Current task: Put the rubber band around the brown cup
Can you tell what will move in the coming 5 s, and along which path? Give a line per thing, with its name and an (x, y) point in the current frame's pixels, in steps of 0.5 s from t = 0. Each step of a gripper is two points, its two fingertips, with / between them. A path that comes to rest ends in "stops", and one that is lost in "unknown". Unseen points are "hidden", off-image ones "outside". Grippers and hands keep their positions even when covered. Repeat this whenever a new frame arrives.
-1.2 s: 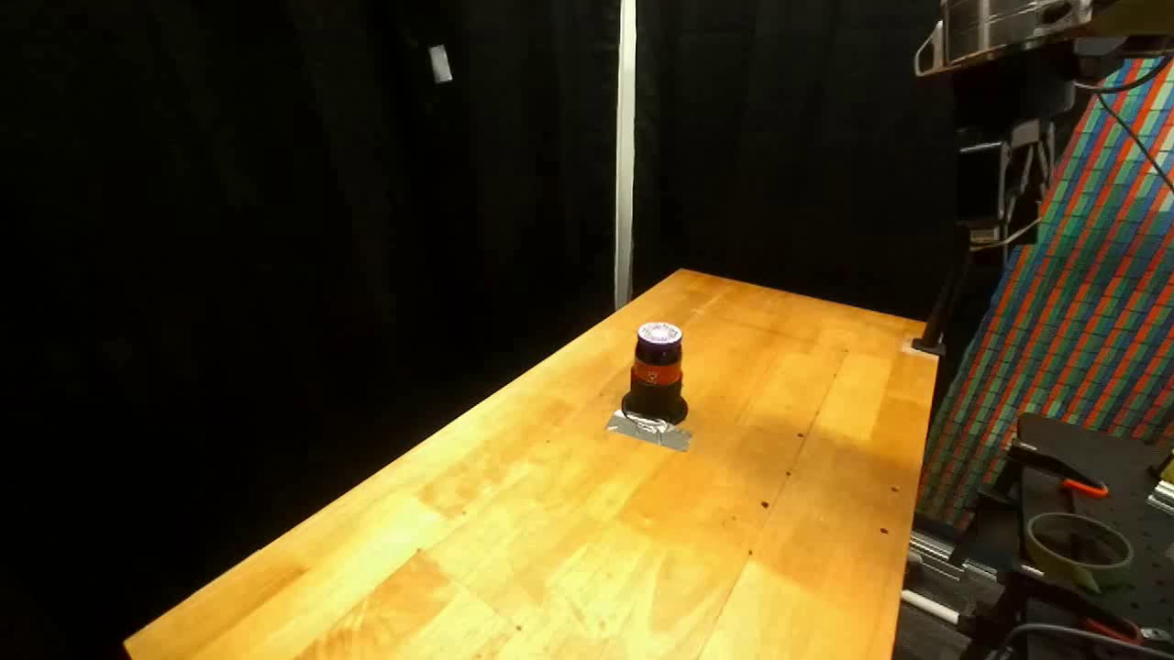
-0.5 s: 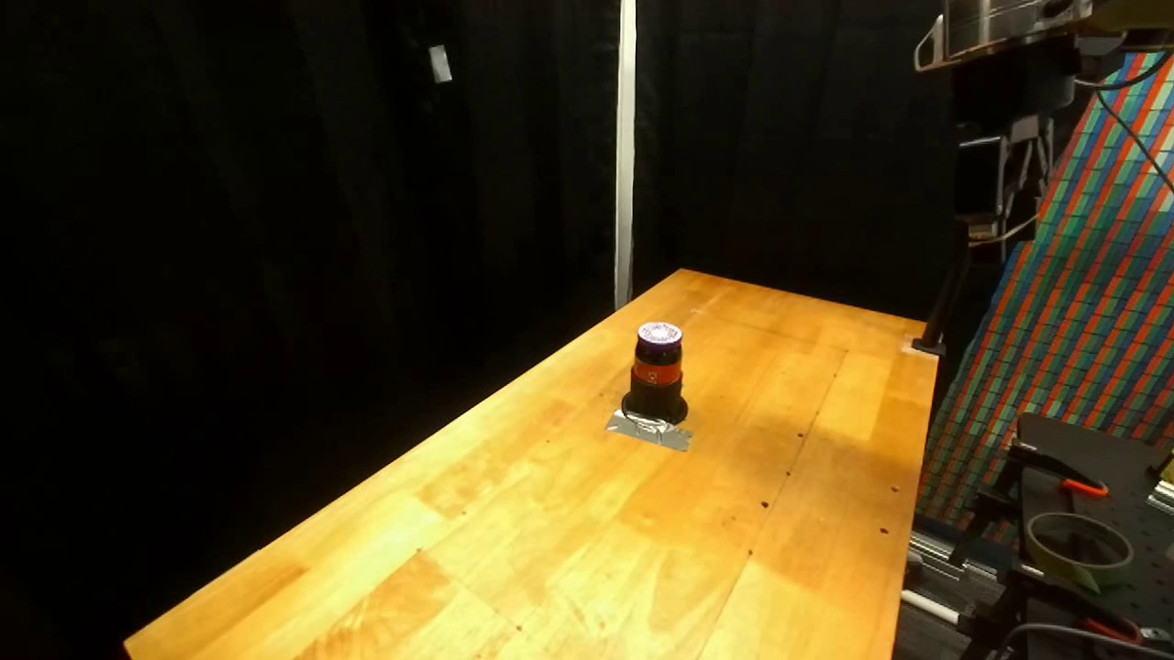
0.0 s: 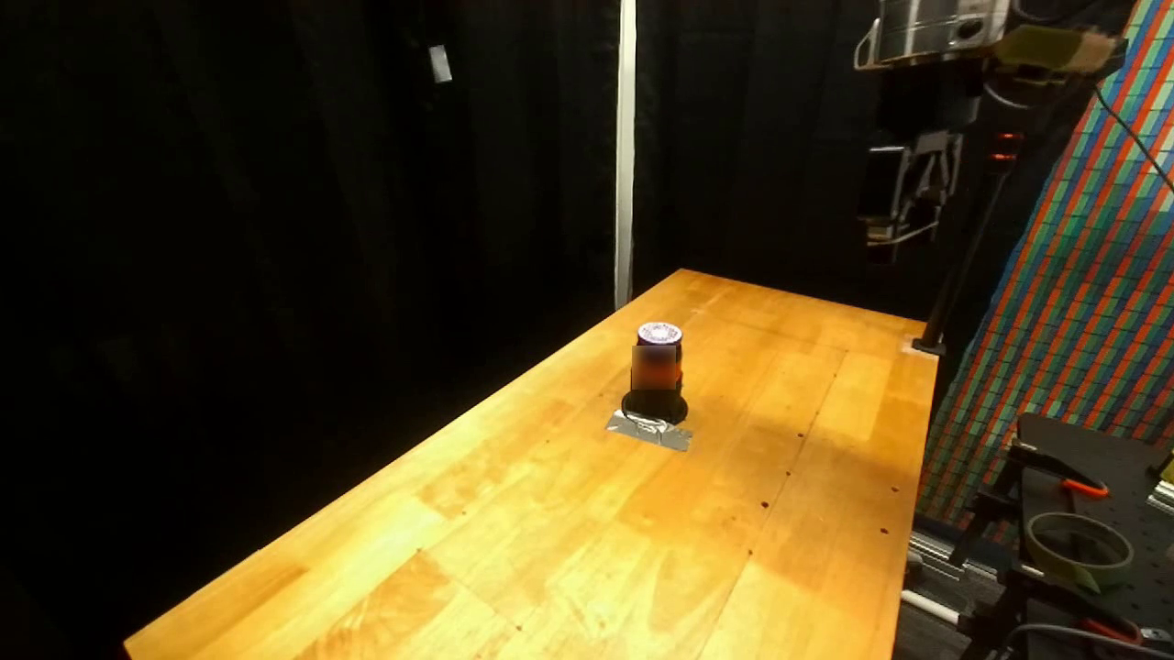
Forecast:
rubber band: (903, 233) (786, 259) (670, 284) (647, 304) (644, 319) (649, 331) (659, 335) (670, 338) (679, 341) (684, 344) (681, 356)
gripper: (920, 242)/(885, 262) (763, 268)/(724, 285) (690, 289)/(650, 303) (667, 305)/(626, 318) (663, 319)/(623, 333) (670, 330)/(630, 346) (690, 344)/(646, 359) (703, 347)/(658, 363) (717, 351)/(672, 367) (724, 354)/(679, 369) (719, 371)/(675, 386)

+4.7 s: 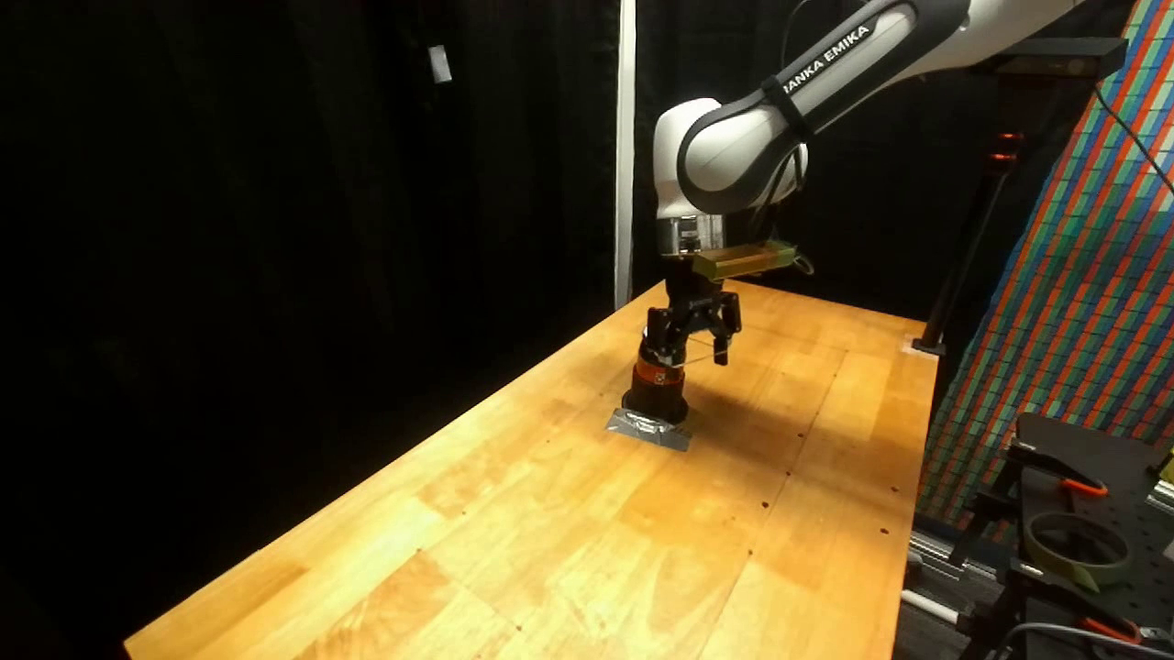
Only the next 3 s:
gripper: (721, 364)/(676, 379) (719, 373)/(687, 386) (715, 379)/(708, 381) (705, 380)/(700, 381) (701, 369)/(697, 370) (696, 365)/(692, 365) (697, 356)/(693, 356)

